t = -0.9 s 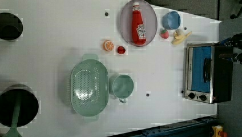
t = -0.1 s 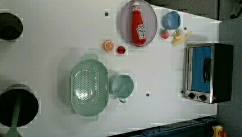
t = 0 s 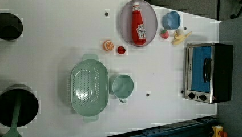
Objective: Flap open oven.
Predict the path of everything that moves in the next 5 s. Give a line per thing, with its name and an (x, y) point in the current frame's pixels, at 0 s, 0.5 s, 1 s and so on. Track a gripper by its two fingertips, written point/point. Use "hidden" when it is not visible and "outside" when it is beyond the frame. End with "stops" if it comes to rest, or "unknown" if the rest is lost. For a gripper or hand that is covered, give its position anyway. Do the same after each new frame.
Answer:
blue oven door with black handle: (201, 69) (201, 69) (201, 69) (201, 69) (201, 69) (201, 69) (201, 69) (201, 69) (200, 69) (195, 69) (187, 69)
robot gripper: outside (230, 84)/(230, 83) (227, 84)/(227, 82) (223, 81)/(223, 79) (217, 77)/(217, 75) (212, 74)/(212, 73) (210, 73)/(210, 71) (208, 72)/(208, 70) (204, 71)/(204, 70) (195, 70)/(195, 69) (184, 70)/(184, 69)

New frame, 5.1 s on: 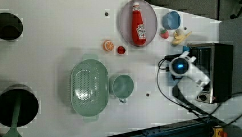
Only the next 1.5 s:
blue oven door with black handle: (185, 69) (181, 69) (178, 69) (177, 69)
robot gripper: (181, 70)/(181, 69) (172, 71)/(172, 69) (169, 70)/(169, 68) (166, 69)/(166, 67)

